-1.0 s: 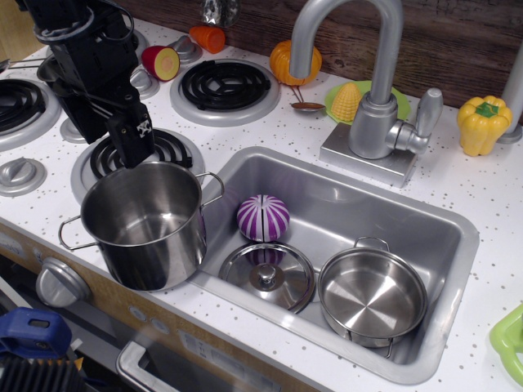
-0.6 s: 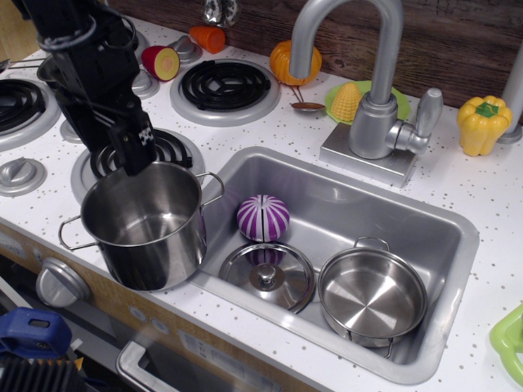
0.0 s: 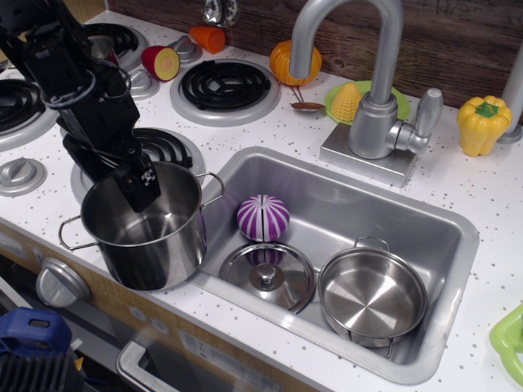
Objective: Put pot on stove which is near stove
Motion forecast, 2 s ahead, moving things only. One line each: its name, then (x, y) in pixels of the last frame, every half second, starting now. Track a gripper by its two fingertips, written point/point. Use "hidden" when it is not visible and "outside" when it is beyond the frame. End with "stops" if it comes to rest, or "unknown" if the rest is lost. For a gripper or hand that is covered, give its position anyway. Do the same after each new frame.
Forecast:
tall steel pot: (145, 225) (145, 226) (148, 196) (141, 156) (136, 124)
black gripper: (142, 208)/(101, 183) (127, 216)/(112, 205) (123, 184)/(114, 176) (118, 142)/(109, 134) (117, 109)/(108, 102)

